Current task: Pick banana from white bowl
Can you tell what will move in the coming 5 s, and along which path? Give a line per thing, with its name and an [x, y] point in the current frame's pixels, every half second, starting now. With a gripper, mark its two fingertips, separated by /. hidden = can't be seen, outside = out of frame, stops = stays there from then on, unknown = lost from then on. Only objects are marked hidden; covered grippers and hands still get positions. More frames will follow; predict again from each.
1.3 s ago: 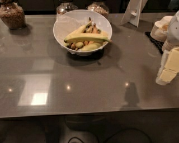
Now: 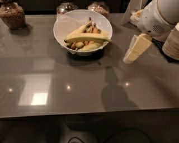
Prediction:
yellow-green banana: [87, 38] [87, 38] [87, 38] [87, 38] [87, 38] [87, 38] [87, 38] [87, 38] [87, 38] [87, 34] [89, 30]
robot gripper: [127, 61]/[131, 18] [104, 49]/[110, 11] [96, 45]/[103, 8] [94, 44]/[101, 10] [89, 41]/[95, 15] [88, 43]/[93, 20] [88, 44]/[92, 24] [88, 45]/[92, 28] [87, 43]/[89, 34] [89, 38]/[91, 30] [92, 34]/[93, 25]

